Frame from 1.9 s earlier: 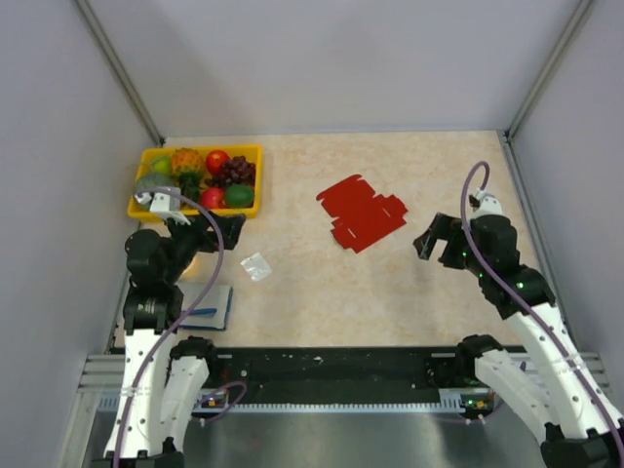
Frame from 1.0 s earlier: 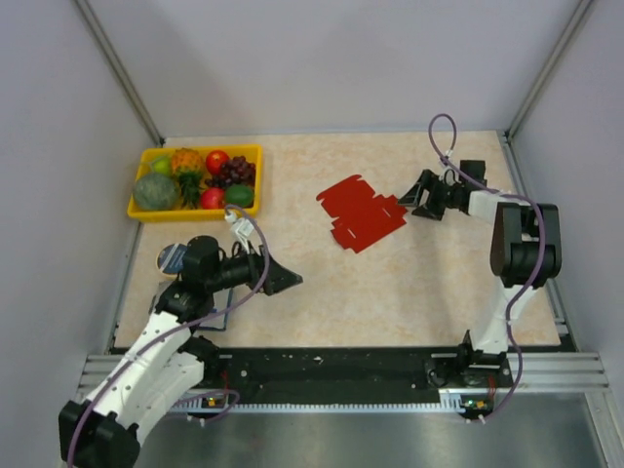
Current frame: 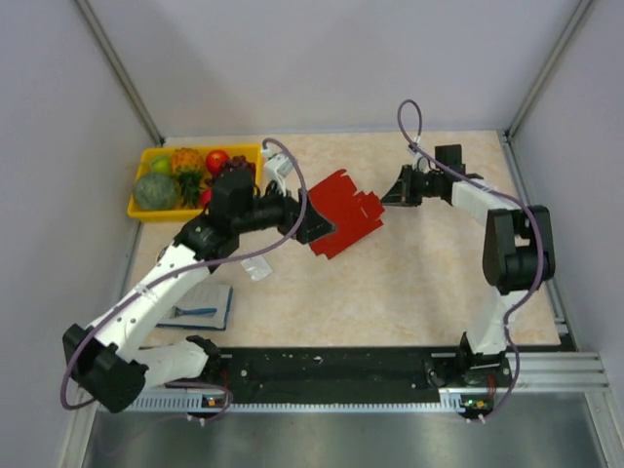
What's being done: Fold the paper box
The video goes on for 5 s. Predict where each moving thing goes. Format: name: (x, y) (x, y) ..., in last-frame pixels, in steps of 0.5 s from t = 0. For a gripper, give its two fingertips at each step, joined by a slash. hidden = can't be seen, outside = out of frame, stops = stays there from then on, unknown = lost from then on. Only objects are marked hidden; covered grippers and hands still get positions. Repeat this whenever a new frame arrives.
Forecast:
red paper box: (339, 214) (334, 224) (332, 241) (334, 246) (323, 260) (329, 273) (331, 276) (328, 279) (324, 277) (321, 276) (321, 273)
robot's left gripper: (315, 216)/(335, 226) (350, 156)/(356, 176) (357, 192)/(356, 205) (362, 212)/(359, 222) (350, 228)/(350, 228) (338, 229)/(338, 229) (313, 212)/(315, 222) (332, 216)/(332, 218) (345, 227)/(344, 228) (345, 227)/(346, 234) (333, 216)/(333, 225)
robot's right gripper: (379, 204)/(379, 204) (373, 203)/(373, 203) (366, 216)/(366, 216) (367, 218)/(367, 218) (381, 229)/(397, 225) (366, 255)/(371, 248) (363, 255)/(363, 255) (356, 255)/(356, 255) (352, 254)/(352, 254) (350, 250)/(350, 250) (346, 247)/(346, 247)

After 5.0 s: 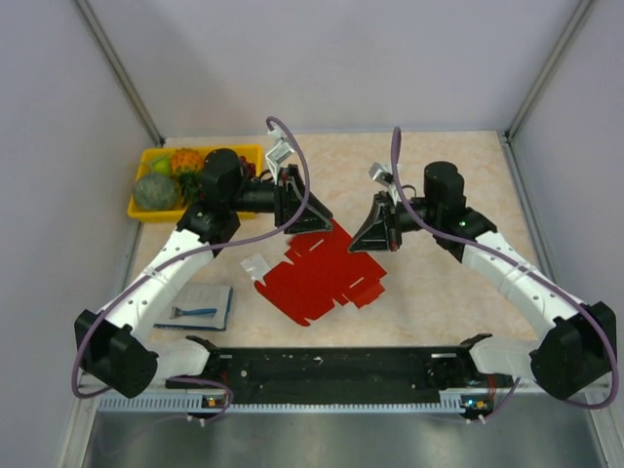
red paper box: (321, 273) (321, 273) (319, 269) (321, 275) (331, 277) (333, 272) (334, 264) (334, 265) (334, 267) (336, 269) (338, 271)
robot's left gripper: (333, 215)/(333, 224) (324, 205)/(324, 208) (333, 216)/(333, 218) (339, 219)/(339, 225) (345, 228)/(345, 228) (290, 196)/(299, 205) (280, 229)/(283, 237) (302, 234)/(303, 237) (305, 238)/(305, 245) (316, 249)/(316, 257) (305, 241)/(306, 249)
robot's right gripper: (346, 247)/(346, 247) (346, 247)/(346, 247) (346, 243)/(346, 243) (346, 245)/(346, 245) (345, 243)/(345, 243) (345, 242)/(345, 242) (355, 226)/(355, 226) (355, 225)/(355, 225) (353, 225)/(353, 225) (352, 222)/(352, 222) (353, 227)/(353, 227)

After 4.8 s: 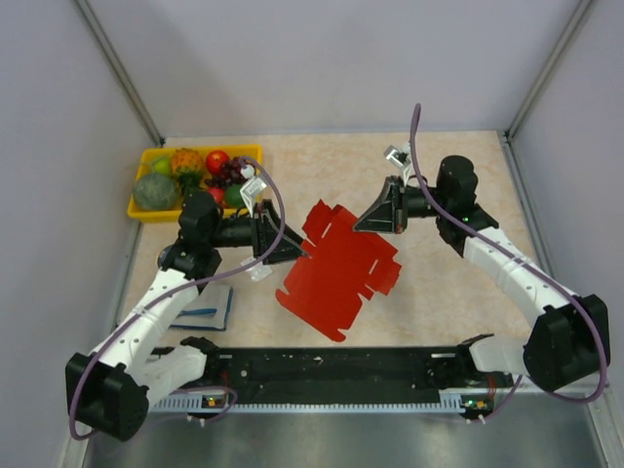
red paper box: (338, 271) (338, 270) (338, 266) (337, 261) (333, 272) (331, 269) (335, 260) (335, 258) (335, 256) (334, 253) (331, 245)
robot's left gripper: (308, 244)/(309, 252) (313, 244)/(313, 252) (310, 238)/(316, 250) (293, 214)/(305, 231) (318, 222)/(323, 232) (322, 237)/(322, 237) (278, 217)/(283, 221) (292, 230)/(292, 231) (299, 234)/(300, 236) (307, 236)/(307, 239) (315, 241)/(315, 243)
robot's right gripper: (352, 226)/(352, 226) (352, 225)/(352, 225) (352, 226)/(352, 226) (355, 233)/(355, 233) (351, 241)/(351, 241) (348, 251)/(347, 246) (349, 240)/(349, 240) (349, 232)/(349, 232) (350, 232)/(350, 232) (348, 232)/(348, 232) (343, 226)/(343, 226)

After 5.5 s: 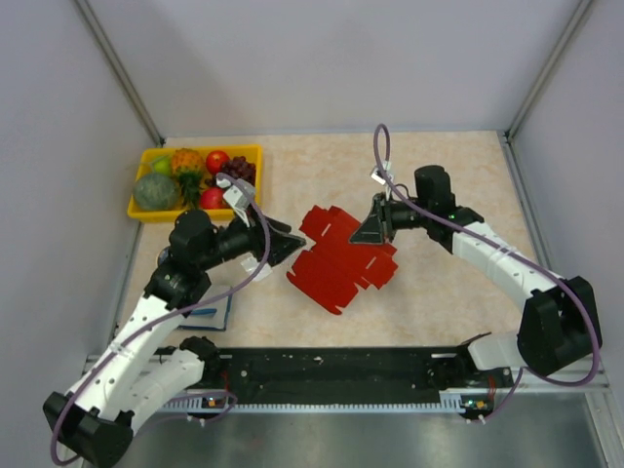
red paper box: (342, 258) (349, 276) (348, 276) (346, 276) (346, 277) (344, 278) (343, 279) (344, 274) (348, 271) (346, 281) (346, 280)
robot's left gripper: (291, 227)/(304, 239) (310, 222)/(323, 233) (319, 240)/(324, 244) (322, 244)/(322, 244) (324, 244)/(324, 244) (324, 243)/(324, 243) (322, 245)/(325, 247) (318, 241)/(328, 246) (326, 222)/(332, 227) (330, 240)/(330, 240) (329, 235)/(329, 235)
robot's right gripper: (348, 240)/(348, 240) (351, 259)/(351, 259) (350, 256)/(350, 256) (351, 249)/(354, 246) (352, 244)/(354, 242) (355, 244)/(355, 244) (361, 260)/(361, 260) (364, 246)/(364, 246) (360, 242)/(360, 242) (359, 250)/(363, 247) (351, 256)/(351, 256)

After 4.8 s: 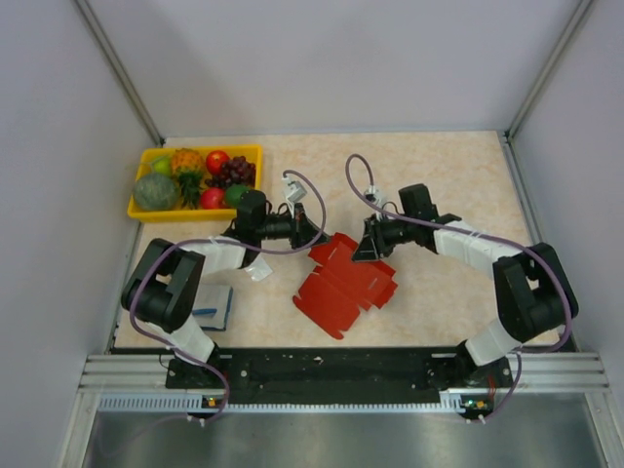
red paper box: (345, 283) (350, 275) (358, 266) (357, 266) (357, 265) (353, 265) (351, 265) (349, 266) (349, 269) stops
robot's left gripper: (330, 238)/(330, 238) (310, 226)/(317, 232) (306, 226)/(312, 230) (326, 234)/(332, 241) (333, 238)/(333, 238) (329, 234)/(329, 234) (328, 232)/(328, 232) (323, 236)/(323, 236) (322, 239)/(322, 239) (321, 243)/(321, 243) (323, 244)/(323, 244)
robot's right gripper: (351, 258)/(354, 256) (356, 249)/(356, 249) (357, 244)/(357, 244) (352, 245)/(352, 245) (351, 245)/(351, 244) (375, 230)/(406, 221) (358, 233)/(365, 253) (352, 229)/(354, 245) (351, 232)/(353, 245) (353, 233)/(354, 244) (355, 235)/(357, 247)

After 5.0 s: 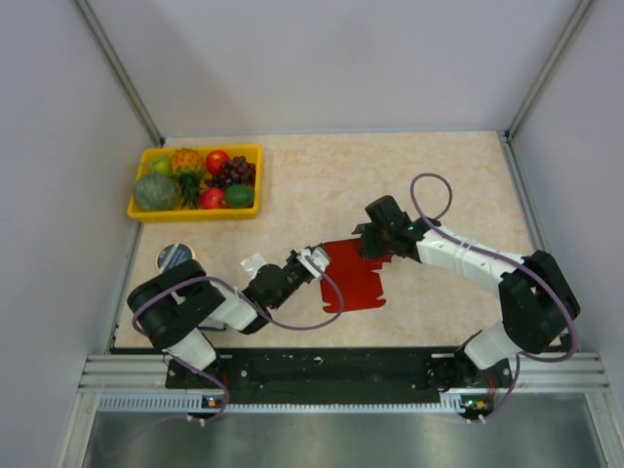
red paper box: (352, 273) (352, 272) (353, 273) (352, 271) (356, 251) (359, 251) (359, 250) (360, 250) (360, 251) stops
robot's left gripper: (323, 244)/(323, 244) (323, 244)/(323, 244) (324, 245)/(324, 245) (294, 232)/(312, 241) (274, 239)/(285, 240) (302, 235)/(306, 237) (318, 240)/(321, 242) (322, 242)/(329, 246) (322, 241)/(330, 247) (307, 244)/(311, 245) (296, 246)/(308, 248)
robot's right gripper: (355, 235)/(357, 246) (357, 234)/(358, 244) (359, 237)/(359, 238) (361, 237)/(361, 237) (365, 224)/(365, 224) (363, 227)/(363, 227) stops

